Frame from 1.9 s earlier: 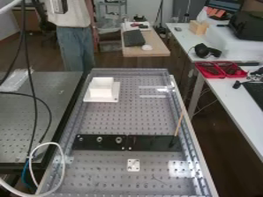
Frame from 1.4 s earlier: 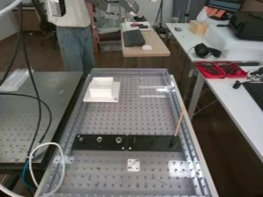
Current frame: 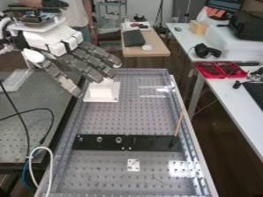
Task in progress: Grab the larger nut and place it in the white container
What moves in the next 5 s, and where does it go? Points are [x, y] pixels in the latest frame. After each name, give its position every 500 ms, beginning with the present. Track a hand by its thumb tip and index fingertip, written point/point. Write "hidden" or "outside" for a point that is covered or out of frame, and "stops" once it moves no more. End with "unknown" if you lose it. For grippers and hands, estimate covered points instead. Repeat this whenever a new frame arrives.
five-fingered robot hand: [90, 66]/[120, 66] [88, 92]/[111, 92] [86, 118]/[101, 118] [87, 131]/[99, 132] [91, 135]/[102, 137] [93, 138]/[103, 139] [94, 140]/[103, 140] stops
human hand in black glove on the left: [62, 6]/[68, 5] [64, 16]/[70, 16] [66, 26]/[72, 28] [68, 31]/[73, 33] [70, 33]/[74, 36] [70, 34]/[74, 37] [70, 35]/[75, 38] [71, 35]/[75, 38] stops

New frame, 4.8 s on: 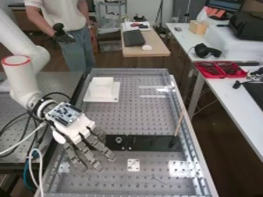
five-fingered robot hand: [96, 140]/[103, 140] [96, 139]/[103, 138] [98, 129]/[105, 127] [117, 87]/[125, 85] [114, 75]/[122, 73] [111, 73]/[121, 70] [109, 74]/[121, 70] [109, 71]/[124, 66] [113, 48]/[141, 46] [115, 49]/[145, 45] [116, 50]/[146, 46]
human hand in black glove on the left: [71, 37]/[75, 41] [71, 37]/[75, 40] [72, 30]/[77, 31] [76, 17]/[83, 18] [75, 18]/[82, 19] [75, 15]/[81, 15] [75, 10]/[81, 10] [75, 6]/[81, 7] outside outside outside
bare human hand on the right: [91, 40]/[94, 43] [91, 40]/[94, 43] [91, 40]/[94, 43] [92, 40]/[94, 43] [92, 40]/[94, 43] [99, 37]/[102, 40] [107, 34]/[112, 36] [116, 33]/[122, 33] [127, 37]/[135, 36] outside outside

